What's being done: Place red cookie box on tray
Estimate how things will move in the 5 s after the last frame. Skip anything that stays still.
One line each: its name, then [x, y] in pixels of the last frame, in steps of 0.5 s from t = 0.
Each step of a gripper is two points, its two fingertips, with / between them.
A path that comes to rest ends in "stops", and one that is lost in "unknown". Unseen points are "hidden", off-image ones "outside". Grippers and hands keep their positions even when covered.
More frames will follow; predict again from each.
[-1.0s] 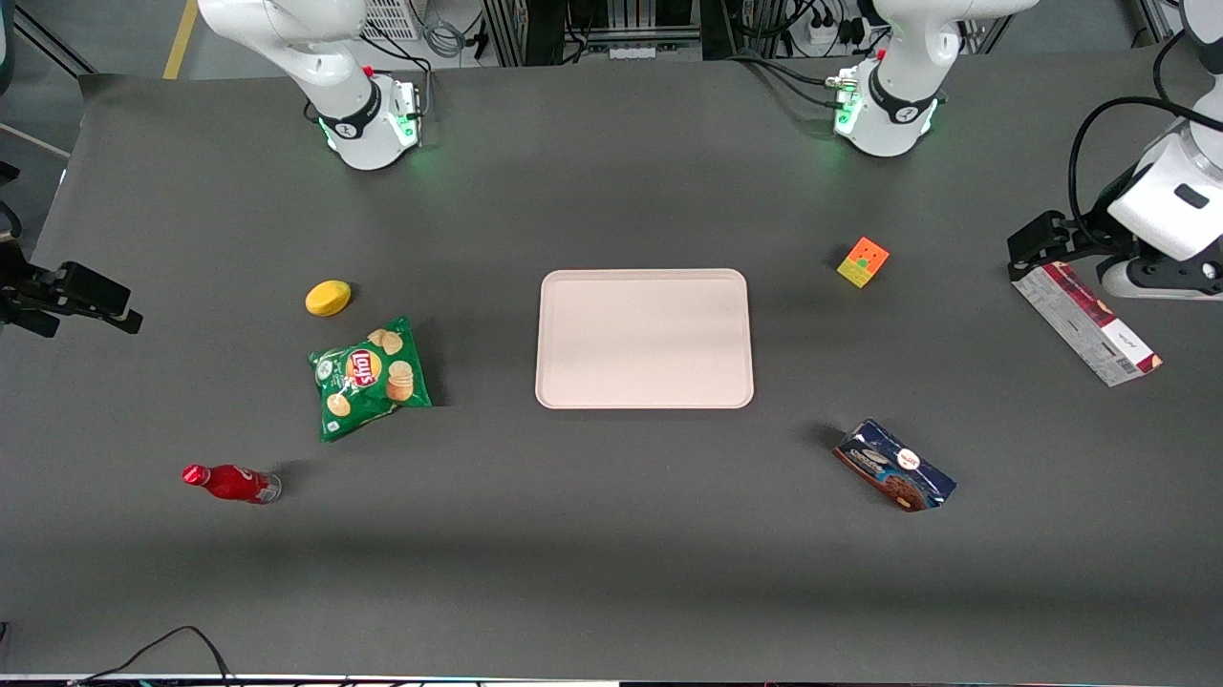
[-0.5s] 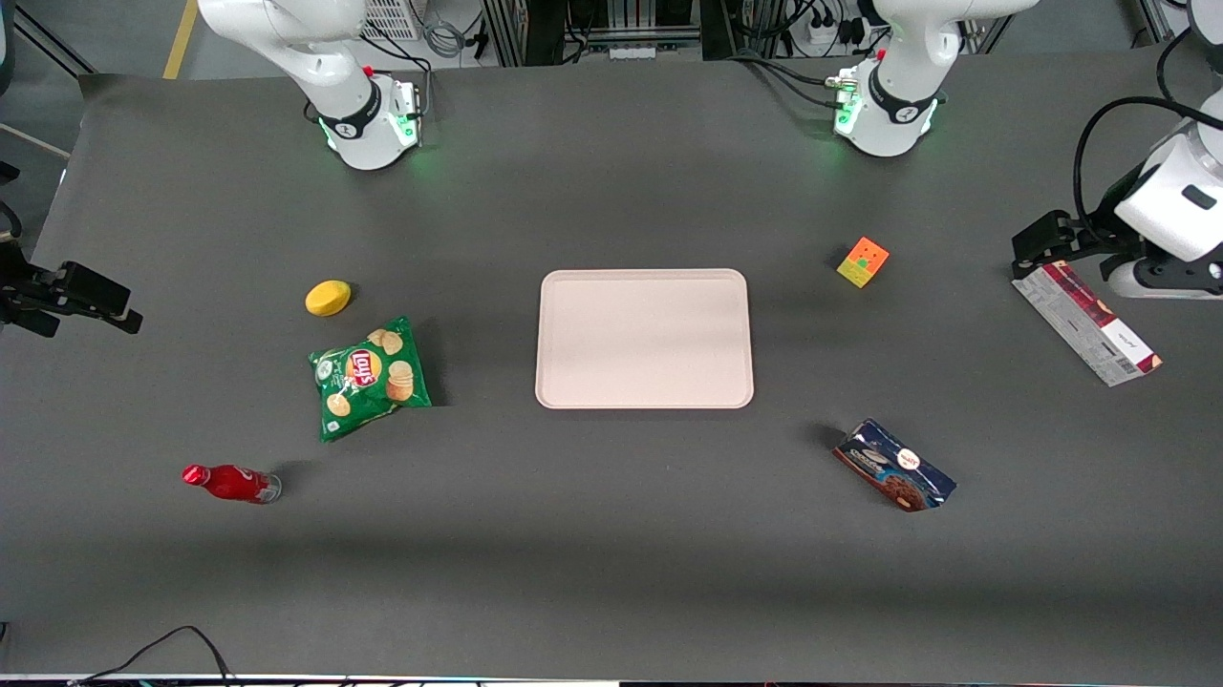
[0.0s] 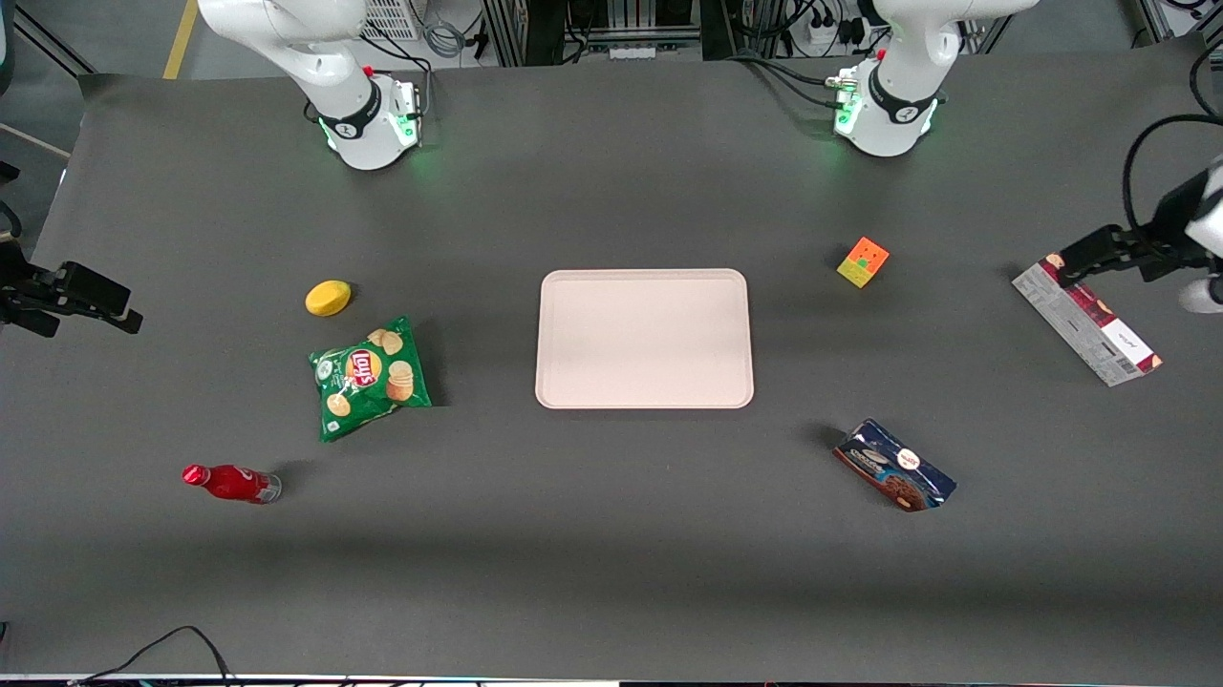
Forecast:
red cookie box: [1085, 321] [1085, 321] [1085, 321] [1085, 321] [1085, 321] [1085, 321] [1091, 325] [1071, 326] [966, 318] [864, 311] [789, 316]
gripper: [1064, 280]/[1141, 274] [1120, 299]/[1178, 275] [1105, 310]/[1153, 281] [1082, 314]/[1125, 286] [1064, 329]/[1105, 303] [1071, 329]/[1104, 308] [1082, 326]/[1092, 320] [1087, 335]/[1100, 331] [1009, 334]/[1024, 336] [847, 309]/[863, 311] [761, 314]/[774, 316]

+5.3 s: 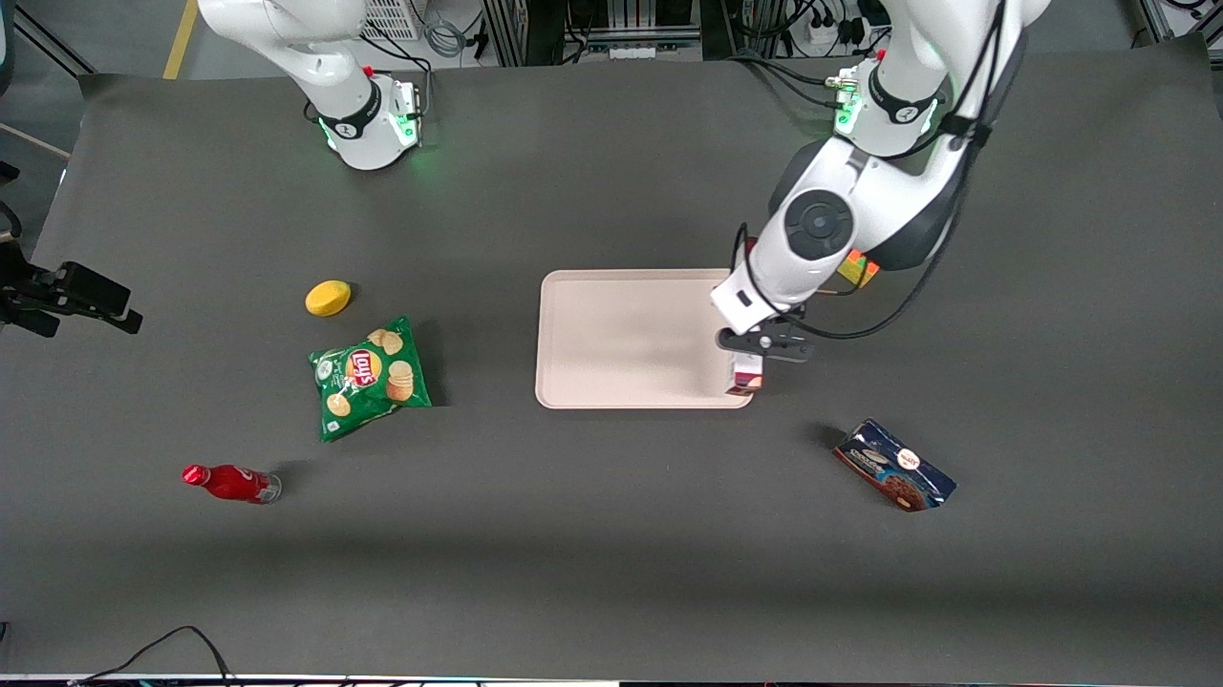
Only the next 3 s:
red cookie box: [747, 319] [723, 329] [724, 336] stops
gripper: [739, 318]/[752, 320] [713, 329]/[725, 331] [715, 337]/[727, 339] [718, 341]/[739, 343] [720, 352]/[772, 354] [833, 374]/[894, 372] [971, 339]/[1042, 334]

